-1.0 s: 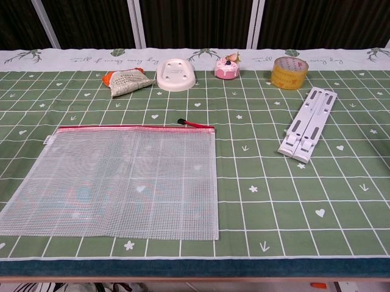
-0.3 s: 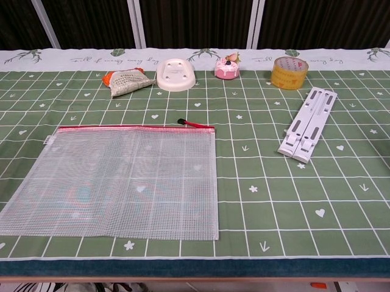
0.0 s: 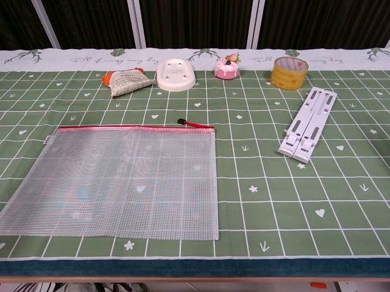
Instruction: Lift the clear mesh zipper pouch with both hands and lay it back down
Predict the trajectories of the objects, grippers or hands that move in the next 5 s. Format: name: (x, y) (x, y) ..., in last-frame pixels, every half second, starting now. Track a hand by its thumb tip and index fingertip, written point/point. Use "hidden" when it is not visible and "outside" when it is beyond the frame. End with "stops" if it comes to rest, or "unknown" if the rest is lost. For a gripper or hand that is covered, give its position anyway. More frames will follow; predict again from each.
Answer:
clear mesh zipper pouch: (122, 181) (122, 181) (122, 181) (122, 181) (122, 181) (122, 181) (122, 181) (123, 180) (144, 167) (176, 150) (180, 144)
left robot hand: outside (83, 84)/(107, 36) (163, 102)/(175, 82) (182, 120)/(192, 105) (183, 130)/(193, 117) (183, 131)/(191, 121) (182, 129)/(189, 122) (191, 112)/(197, 106) (216, 62)/(224, 55) (233, 25)/(242, 18) (234, 15)/(243, 8)

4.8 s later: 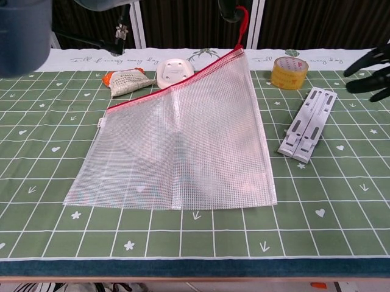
clear mesh zipper pouch: (179, 147) (183, 141) (186, 139) (185, 139) (185, 138) (185, 136) (188, 131) (198, 121) (208, 105) (197, 85) (198, 74)
left robot hand: (234, 19)/(243, 11) (235, 9)/(243, 3) (234, 10)/(242, 4) (233, 9)/(241, 2) (233, 7)/(242, 1) (226, 7)/(235, 1) (207, 14)/(215, 5) (182, 25)/(191, 15) (161, 32)/(172, 21) (96, 21)/(105, 12) (47, 9)/(59, 3)
right robot hand: (349, 88)/(346, 74) (280, 71)/(282, 62) (242, 63)/(252, 52) (232, 54)/(238, 48) (233, 48)/(238, 44) (234, 43)/(239, 39) (237, 35)/(241, 33) (242, 19)/(245, 19) (250, 0)/(253, 2) (288, 0)/(291, 0) (299, 1)/(302, 0)

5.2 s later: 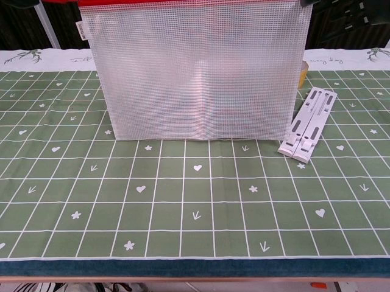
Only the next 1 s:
clear mesh zipper pouch: (198, 69) (218, 95) (207, 121)
left robot hand: (27, 4)/(40, 0) (30, 27)/(29, 0) outside
right robot hand: (303, 2)/(307, 0) (292, 25)/(299, 19) (329, 58)/(346, 5)

